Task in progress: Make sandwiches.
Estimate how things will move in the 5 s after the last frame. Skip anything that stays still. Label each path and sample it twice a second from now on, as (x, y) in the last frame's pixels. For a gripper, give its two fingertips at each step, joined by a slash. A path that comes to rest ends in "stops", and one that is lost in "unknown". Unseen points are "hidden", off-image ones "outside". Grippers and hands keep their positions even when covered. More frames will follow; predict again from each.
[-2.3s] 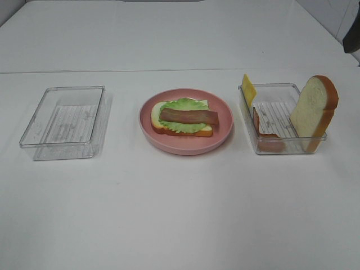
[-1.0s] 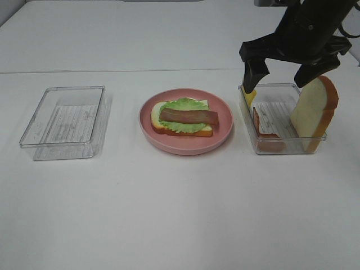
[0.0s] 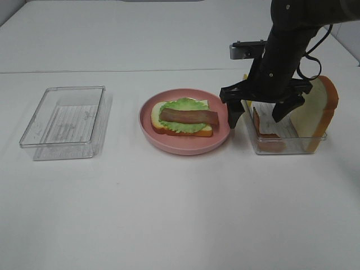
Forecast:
bacon strip: (265, 134) (265, 134) (268, 132) (256, 117) (215, 86) (168, 76) (152, 89) (154, 101) (163, 104) (170, 108) (178, 110)
black robot gripper: (232, 128)/(277, 121) (244, 129)/(265, 125) (257, 123)/(261, 121) (250, 106)/(255, 102) (217, 73)/(222, 69) (170, 65)/(175, 61) (150, 79)/(155, 76) (160, 96)/(165, 92) (174, 97)/(179, 94) (183, 102)/(187, 99) (176, 107)/(204, 92)

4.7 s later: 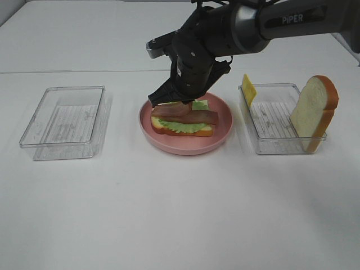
bacon strip: (173, 109) (181, 110) stops
yellow cheese slice: (249, 92) (249, 92) (249, 92) (249, 92) (249, 92) (249, 92) (249, 92) (250, 91) (244, 73) (210, 48) (166, 66)
black robot gripper: (186, 104)/(190, 101) (171, 108)/(211, 87) (189, 74)/(236, 50) (220, 68)/(267, 48) (233, 76)/(280, 64) (228, 98)/(270, 87) (234, 106)/(260, 99) (250, 95)/(254, 93) (246, 72)/(250, 70) (214, 49)/(218, 47) (171, 69)/(174, 66)

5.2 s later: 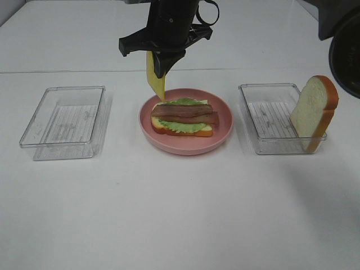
yellow cheese slice: (156, 75) (164, 103) (172, 109) (177, 113) (179, 115) (181, 118) stops
black robot gripper: (159, 78)/(163, 75) (167, 106)/(171, 103) (181, 111)/(185, 108) (191, 112)/(195, 109) (190, 111)/(205, 100) (192, 97)/(225, 75) (223, 54)/(265, 31) (274, 33)/(323, 18) (301, 71)/(351, 62) (303, 104)/(349, 97) (308, 111)/(337, 103)

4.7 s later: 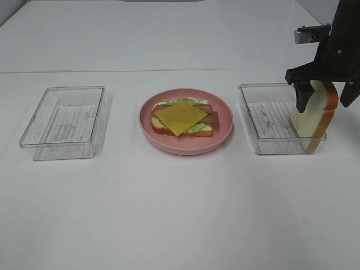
white bread slice: (314, 114) (313, 114) (267, 103) (219, 92) (175, 84) (168, 101) (177, 101) (185, 104) (187, 109) stops
black robot gripper: (301, 113)/(345, 107) (312, 110)/(333, 101) (268, 99)/(288, 90) (221, 87)/(241, 78) (178, 80)/(198, 72) (170, 98)/(190, 91) (178, 97)/(200, 91) (174, 96)/(218, 93) (204, 81)/(248, 68) (246, 69)/(296, 49) (285, 83)/(344, 60)

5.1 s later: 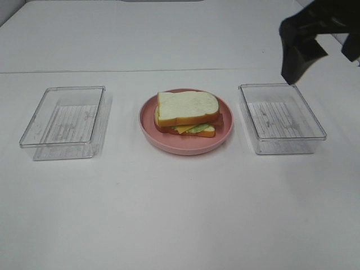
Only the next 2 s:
black robot gripper: (290, 84)/(350, 61) (332, 126)/(359, 104) outside outside outside

